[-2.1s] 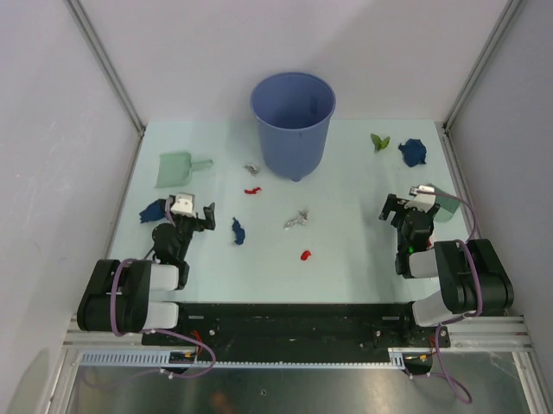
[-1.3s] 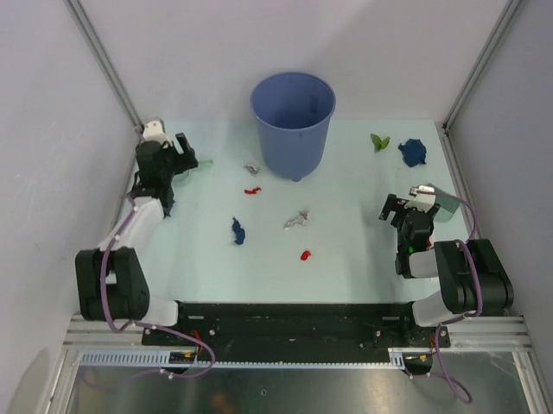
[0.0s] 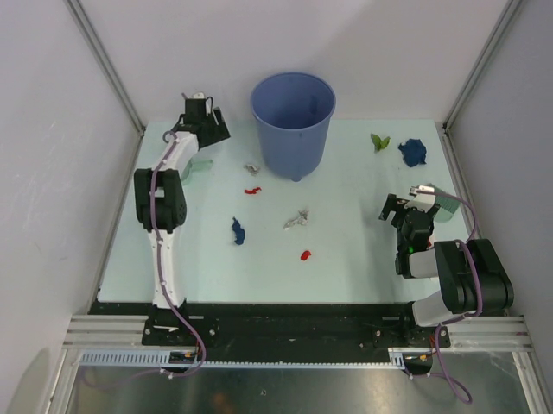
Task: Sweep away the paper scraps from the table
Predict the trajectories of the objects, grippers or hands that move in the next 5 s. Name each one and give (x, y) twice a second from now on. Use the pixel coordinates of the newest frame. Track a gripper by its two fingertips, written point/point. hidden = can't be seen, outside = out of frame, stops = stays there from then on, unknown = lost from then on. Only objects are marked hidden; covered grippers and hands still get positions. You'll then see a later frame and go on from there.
green dustpan: (180, 169) (179, 170) (177, 171) (178, 171) (183, 167) (189, 164) (197, 174) (201, 195) stops
robot's left gripper: (212, 142)/(228, 135) (210, 164)/(226, 158) (182, 179)/(200, 174) (168, 182)/(192, 173) (182, 194)/(203, 184) (193, 186)/(193, 186) (190, 197)/(190, 197) (179, 207)/(202, 212) (174, 193)/(199, 199) stops
robot's right gripper: (390, 200)/(418, 206) (390, 200)/(418, 206) (390, 200)/(418, 206) (390, 200)/(418, 206) (390, 200)/(418, 206) (390, 200)/(418, 206) (387, 199)/(416, 204) (399, 144)/(427, 153) (419, 196)/(446, 208) (413, 223)/(431, 231) (409, 220)/(433, 227)

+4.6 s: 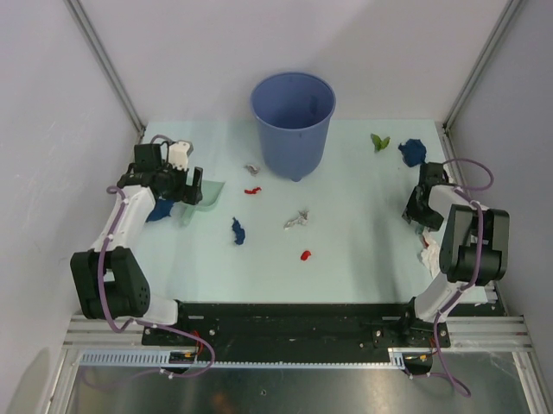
green hand brush: (438, 207) (437, 206) (432, 206) hidden (431, 207) (428, 205) (388, 201) (323, 204) (326, 210) stops
twisted grey paper scrap: (297, 219) (297, 219) (297, 219) (297, 219) (297, 219) (297, 219) (297, 220) (296, 226) (295, 232) stops
robot's left gripper: (176, 191)/(201, 197) (176, 190)/(201, 196) (176, 190)/(201, 196) (176, 190)/(201, 197) (176, 190)/(201, 197) (176, 190)/(201, 197) (176, 191)/(201, 197) (176, 189)/(201, 197) (225, 184)/(243, 205) (313, 206)/(310, 235) (356, 188)/(355, 214)
robot's right gripper: (411, 222)/(429, 229) (417, 217)/(442, 227) (407, 199)/(426, 202) (400, 198)/(409, 197) (388, 196)/(406, 198) (402, 198)/(422, 205) (349, 199)/(365, 197) (315, 231)/(330, 222) (348, 196)/(374, 193) (381, 203)/(407, 211) (378, 206)/(403, 214)

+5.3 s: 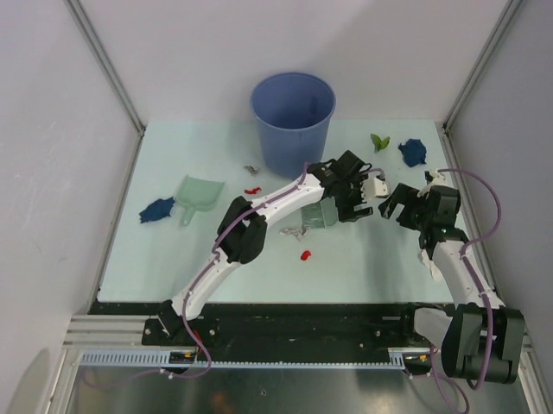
green hand brush: (326, 210) (326, 210) (326, 209) (325, 207) (321, 209) (313, 216) (311, 220) (315, 221) (320, 219) (321, 219) hidden
robot's left gripper: (353, 197)/(355, 221) (345, 205)/(347, 213) (346, 212)/(346, 212) (353, 197)/(353, 197) (347, 198)/(348, 219) (337, 221)/(336, 235) (330, 234)/(323, 251) (324, 221)/(308, 237) (322, 229)/(304, 240) (327, 239)/(311, 245) (330, 237)/(315, 242)
robot's right gripper: (380, 206)/(405, 215) (383, 204)/(408, 213) (384, 203)/(408, 213) (365, 194)/(377, 209) (384, 189)/(399, 205) (370, 200)/(388, 213) (368, 204)/(388, 216) (368, 208)/(389, 219) (372, 210)/(394, 220) stops

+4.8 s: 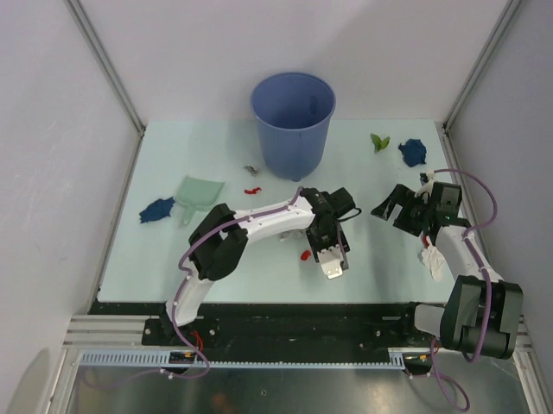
green hand brush: hidden hidden hidden (330, 223) (334, 223) (334, 223) (341, 217) (377, 176) hidden hidden hidden
large crumpled dark blue paper scrap: (413, 153) (413, 153) (413, 153) (413, 153) (413, 153) (413, 153) (413, 153) (413, 153) (413, 153) (413, 153) (383, 178)
robot's left gripper: (336, 240)/(321, 245) (329, 232)/(317, 236) (316, 237)/(316, 237) (341, 231)/(341, 231) (350, 227)/(350, 228) (350, 228)/(350, 228) (359, 212)/(349, 234) (338, 167)/(341, 200) (230, 162)/(249, 183) (192, 189)/(214, 203) (187, 186)/(210, 200)
robot's right gripper: (373, 212)/(393, 223) (373, 212)/(394, 223) (373, 213)/(394, 224) (382, 209)/(398, 224) (361, 224)/(369, 238) (356, 222)/(359, 231) (361, 223)/(361, 223) (390, 180)/(391, 180) (418, 141)/(419, 141) (410, 146)/(411, 146) (381, 173)/(381, 172)

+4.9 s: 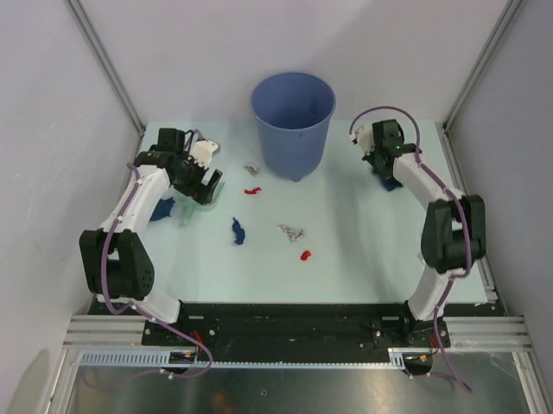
green dustpan: (200, 197) (200, 197) (200, 197) (200, 197) (202, 197) (202, 199) (194, 231) (201, 245) (215, 235) (223, 221) (220, 167)
green hand brush: hidden hidden hidden hidden hidden hidden (312, 223) (274, 224) (240, 217) (266, 175) (326, 160)
large crumpled dark blue paper scrap: (388, 176) (342, 196) (341, 196) (340, 198) (339, 199) (339, 199) hidden (339, 199) stops
green paper scrap: hidden hidden (380, 142) (359, 161) (341, 176) (341, 176) (341, 176) (341, 176) (341, 176) hidden (341, 176)
small dark blue paper scrap: (239, 231) (239, 231) (239, 231) (239, 231) (239, 231) (239, 231) (239, 231) (230, 231) (221, 225) (223, 208) (214, 148)
twisted grey paper scrap: (291, 233) (291, 233) (291, 233) (291, 233) (291, 233) (291, 233) (291, 233) (257, 237) (220, 237) (213, 224) (207, 175)
robot's left gripper: (187, 186)/(210, 200) (183, 183)/(207, 198) (167, 193)/(192, 207) (169, 210)/(191, 220) (185, 216)/(193, 220) (183, 219)/(188, 222) (160, 248)/(163, 253) (173, 254)/(175, 258) (183, 247)/(185, 251) (196, 238)/(199, 242) (192, 195)/(195, 199)
robot's right gripper: (389, 169)/(390, 169) (380, 159)/(381, 159) (385, 120)/(386, 120) (370, 162)/(370, 161) (370, 169)/(371, 168) (363, 173)/(364, 173) (323, 206)/(323, 206) (287, 223)/(287, 222) (239, 220)/(239, 220) (274, 173)/(274, 173) (342, 169)/(343, 169)

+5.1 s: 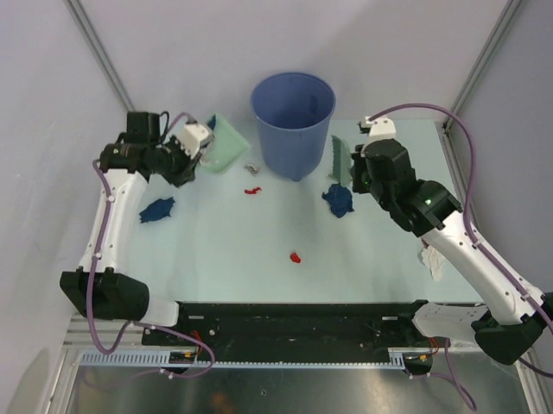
green dustpan: (218, 147) (249, 71) (280, 49) (281, 48) (202, 60) (155, 106) (147, 113) (153, 119) (163, 133) (183, 156) (194, 184)
green hand brush: (345, 161) (367, 184) (366, 188) (366, 186) (316, 200) (216, 199) (164, 199) (194, 204) (266, 222) (290, 205) (336, 206)
small dark blue paper scrap: (210, 126) hidden (297, 66) hidden hidden hidden hidden hidden hidden hidden hidden
flat dark blue paper scrap: (157, 210) (157, 210) (157, 210) (157, 210) (157, 210) (157, 210) (157, 210) (173, 214) (236, 224) (251, 221) (251, 221)
robot's left gripper: (190, 174)/(194, 178) (217, 98)/(222, 103) (245, 61)/(247, 67) (249, 51)/(248, 57) (170, 88)/(176, 94) (132, 148)/(139, 151) (124, 153)/(132, 156) (130, 156)/(137, 159) (140, 166)/(147, 170) (158, 186)/(164, 189) (167, 210)/(172, 214)
robot's right gripper: (355, 170)/(356, 169) (375, 187)/(376, 187) (377, 192)/(377, 192) (377, 192)/(378, 191) (332, 204)/(332, 204) (201, 195)/(201, 195) (176, 199)/(177, 199) (212, 203)/(212, 203) (282, 220)/(282, 220) (307, 207)/(308, 207) (349, 209)/(350, 209)

